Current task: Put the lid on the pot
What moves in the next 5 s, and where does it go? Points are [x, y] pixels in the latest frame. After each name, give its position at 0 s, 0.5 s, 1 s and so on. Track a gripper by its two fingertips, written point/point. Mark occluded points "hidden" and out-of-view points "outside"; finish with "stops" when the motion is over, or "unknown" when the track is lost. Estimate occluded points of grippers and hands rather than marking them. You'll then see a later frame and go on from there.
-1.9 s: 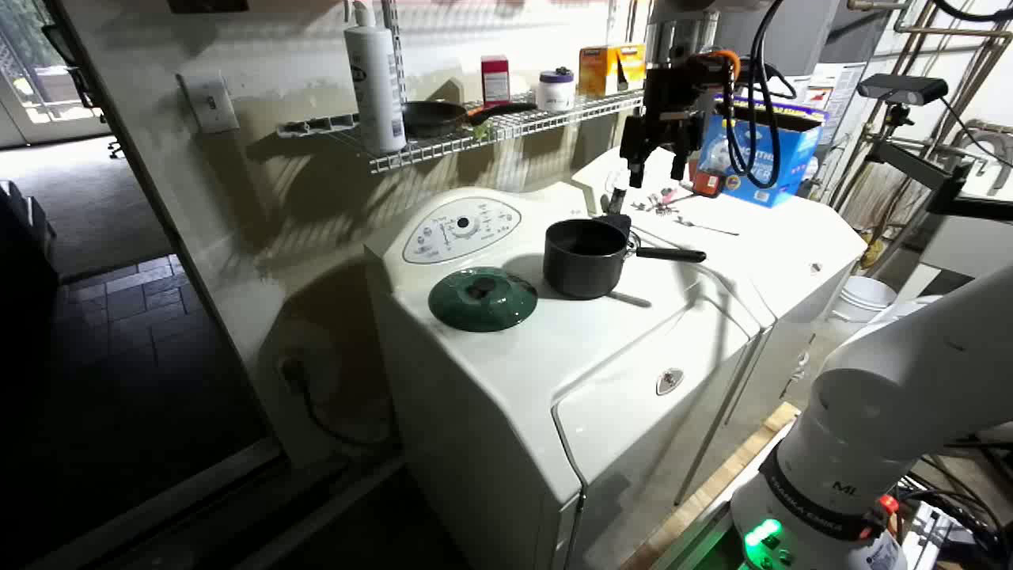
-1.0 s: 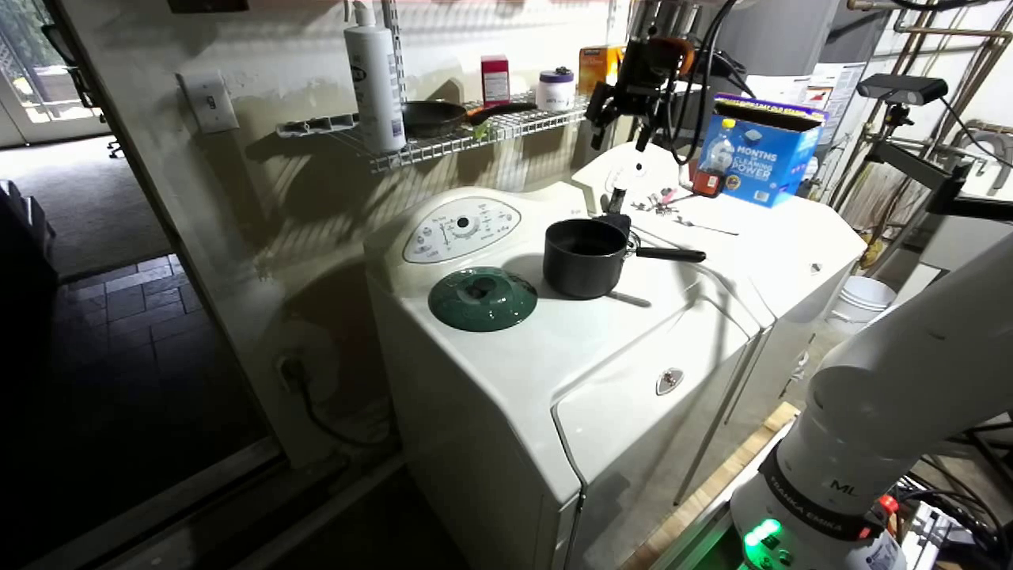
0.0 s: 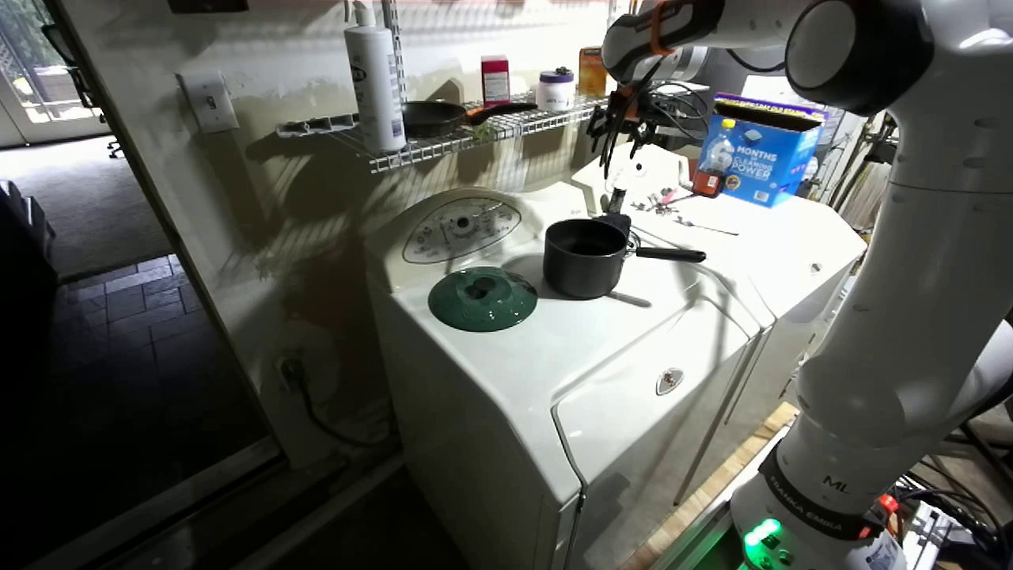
glass lid with dark cloth: [606, 236] [606, 236] [606, 236] [606, 236] [606, 236] [606, 236] [604, 236] [603, 236] [602, 233] [603, 227] [606, 215]
gripper: [630, 156]/[595, 150] [644, 189]/[610, 186] [649, 205]/[614, 202] [647, 208]/[612, 205] [634, 219]/[600, 217] [624, 218]/[591, 217] [618, 226]/[592, 225] [615, 225]/[593, 225] [615, 225]/[593, 225] [616, 219]/[594, 218] [619, 207]/[596, 207]

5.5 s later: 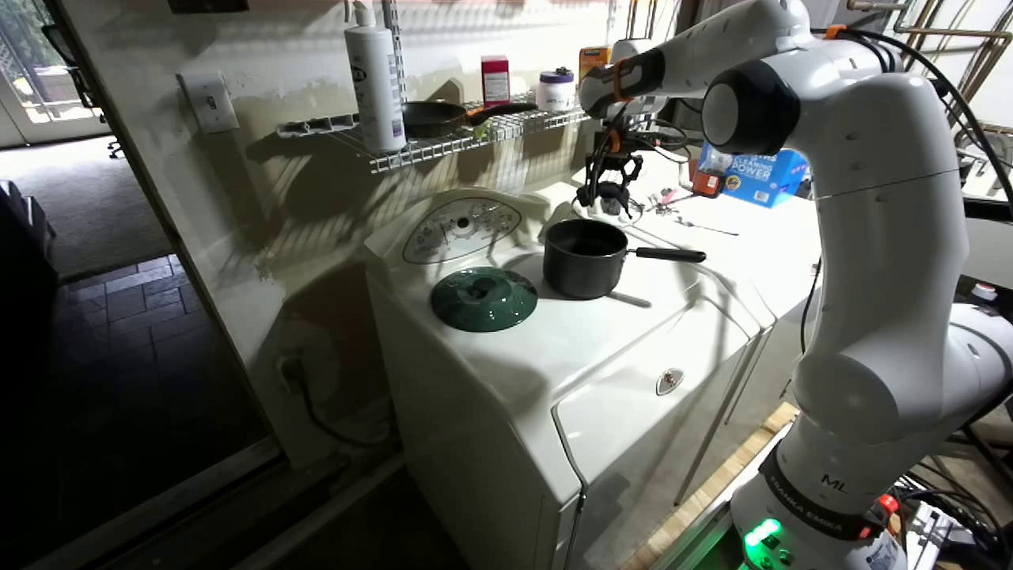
glass lid with dark cloth: [608, 204] [607, 191] [604, 190] [600, 209] [594, 223] [589, 226] stops
gripper: [621, 193]/[598, 193] [622, 177]/[599, 176] [622, 175]/[596, 176] [615, 195]/[589, 197] [612, 210]/[587, 214] [606, 210]/[582, 215] [601, 212]/[577, 216] [601, 211]/[577, 216] [602, 215]/[578, 220] [608, 209]/[573, 216] [610, 198]/[575, 205]

